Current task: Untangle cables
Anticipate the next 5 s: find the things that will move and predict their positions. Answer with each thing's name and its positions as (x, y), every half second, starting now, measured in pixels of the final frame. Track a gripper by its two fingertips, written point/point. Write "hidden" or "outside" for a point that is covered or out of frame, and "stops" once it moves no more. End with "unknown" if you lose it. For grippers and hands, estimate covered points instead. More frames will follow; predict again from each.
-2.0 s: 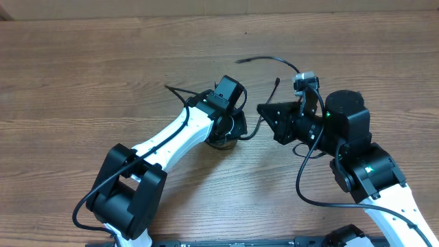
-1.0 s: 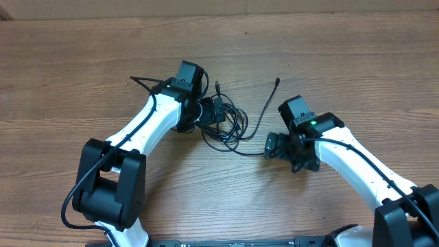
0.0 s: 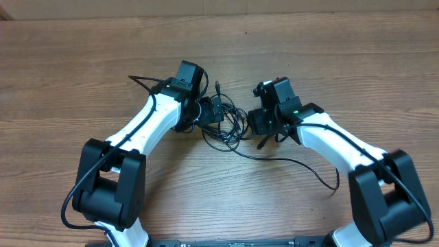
black cable with silver plug: (230, 124) (230, 122) (231, 121) (237, 119) (238, 119) (238, 120) (238, 121) (240, 115) (242, 108) (244, 103) (244, 103)
black cable with large USB plug: (257, 144) (257, 144) (257, 144) (259, 143) (259, 143) (260, 142) (261, 141) (263, 137) (266, 131) (268, 128) (268, 128)
thin black looped cable: (226, 124) (226, 124) (226, 124) (231, 122) (232, 122) (232, 122) (233, 122) (236, 116) (239, 108) (243, 103) (244, 103)
robot's left gripper: (193, 124)/(221, 116) (193, 123)/(221, 115) (192, 123)/(221, 115) (192, 123)/(221, 115) (192, 123)/(221, 115) (192, 123)/(221, 115) (193, 123)/(221, 115) (193, 122)/(222, 114) (193, 122)/(222, 114) (220, 101)/(243, 95) (227, 91)/(242, 93)
robot's right gripper: (250, 121)/(267, 116) (249, 125)/(263, 116) (252, 122)/(264, 113) (273, 112)/(285, 105) (255, 118)/(269, 103) (261, 113)/(270, 103) (256, 109)/(269, 96) (256, 107)/(262, 95) (251, 95)/(251, 95) (258, 49)/(258, 49) (259, 77)/(259, 77)

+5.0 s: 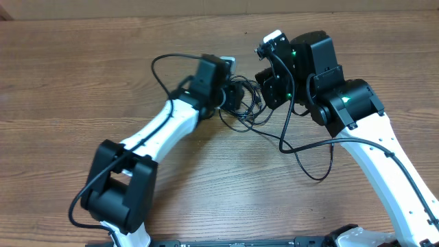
black cable with silver plug: (244, 103) (244, 103) (241, 102) (229, 100) (229, 91) (195, 62) (93, 86) (65, 90) (33, 31) (48, 56) (87, 48)
black cable with large USB plug: (268, 128) (268, 128) (265, 127) (253, 122) (239, 113) (241, 107) (305, 84) stops
thin black looped cable: (244, 103) (244, 103) (241, 103) (227, 106) (226, 113) (237, 105) (307, 93) stops
robot's left gripper: (227, 91)/(242, 93) (229, 88)/(244, 91) (234, 91)/(244, 92) (227, 75)/(227, 75) (210, 48)/(210, 48) (147, 17)/(147, 17) (12, 10)/(13, 10) outside outside (17, 38)/(18, 38) outside
robot's right gripper: (259, 77)/(259, 77) (261, 84)/(261, 84) (261, 84)/(261, 84) (256, 93)/(278, 90) (230, 76)/(258, 88) (245, 97)/(273, 112) (327, 88)/(351, 110) (318, 90)/(343, 111) stops

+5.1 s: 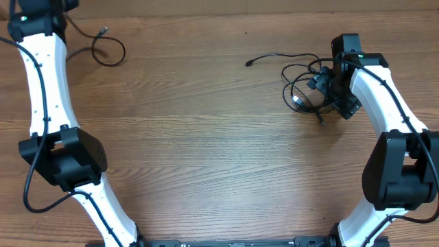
black cable with silver plug: (95, 47) (77, 49) (70, 47) stops
black cable with large USB plug: (305, 84) (305, 84) (305, 84) (305, 84) (305, 84) (305, 83) (305, 83) (308, 80) (317, 72) (308, 68) (290, 68)
thin black looped cable: (307, 93) (307, 93) (307, 93) (307, 93) (307, 93) (307, 93) (307, 93) (308, 92) (308, 98) (287, 103) (277, 86)
robot's left gripper: outside (36, 58)/(55, 41) (26, 30)/(48, 2) (112, 44)/(136, 24) (193, 47)/(229, 49) (214, 46)/(250, 51) (214, 51)/(250, 53) (216, 49)/(252, 50) (261, 49)/(293, 63) (299, 78)/(302, 79) (277, 33)/(277, 34)
robot's right gripper: (317, 89)/(341, 111) (317, 89)/(341, 111) (317, 89)/(341, 111) (317, 84)/(340, 106) (344, 86)/(367, 110) (337, 94)/(357, 108) (337, 102)/(337, 102) (339, 73)/(339, 73) (340, 37)/(340, 37) (348, 27)/(348, 27) (337, 64)/(368, 80)

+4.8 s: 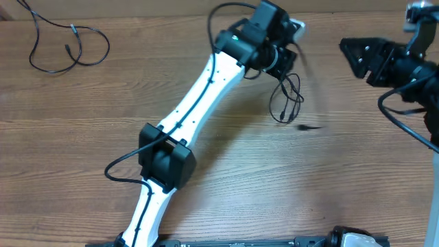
black cable with large USB plug: (296, 86) (280, 43) (278, 40) (276, 38) (226, 38) (160, 46) (76, 81) (29, 123) (17, 137) hidden hidden
thin black looped cable: (286, 99) (264, 67) (257, 72) (250, 77) (247, 92) (242, 102) (237, 102) stops
robot's left gripper: (290, 64)/(290, 64) (297, 3)/(297, 3) (297, 5)/(297, 5) outside outside outside outside outside outside outside outside
robot's right gripper: (342, 47)/(364, 50) (322, 62)/(343, 86) (304, 64)/(318, 79) (289, 63)/(304, 63) (288, 67)/(309, 78) (329, 71)/(351, 87) (329, 75)/(357, 95) stops

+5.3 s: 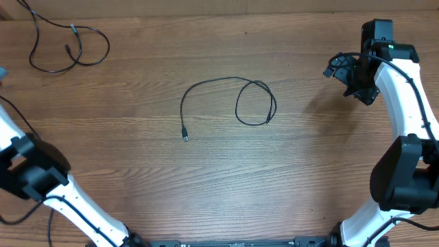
black cable with large USB plug: (24, 137) hidden hidden hidden (26, 117) (27, 128) (35, 131) (40, 128) stops
robot's left gripper: outside (6, 100)/(6, 99) outside outside outside (8, 122)/(9, 122) (29, 149)/(33, 120) (68, 98)/(88, 72) (161, 63)/(190, 57) (238, 47)/(256, 64) (245, 67)/(256, 82)

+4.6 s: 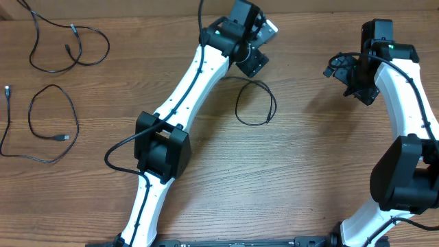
thin black looped cable: (237, 102) (237, 102) (237, 102) (223, 96) (177, 84) (169, 83) (162, 83) stops
robot's left gripper: (243, 45)/(260, 63) (249, 70)/(256, 82) (251, 78)/(258, 92) (251, 80)/(251, 80) (141, 58)/(141, 58) (122, 67)/(126, 69) (95, 17)/(130, 34) (37, 44)/(99, 54) (28, 170)/(101, 177) (87, 179)/(131, 172) (111, 180)/(143, 165)

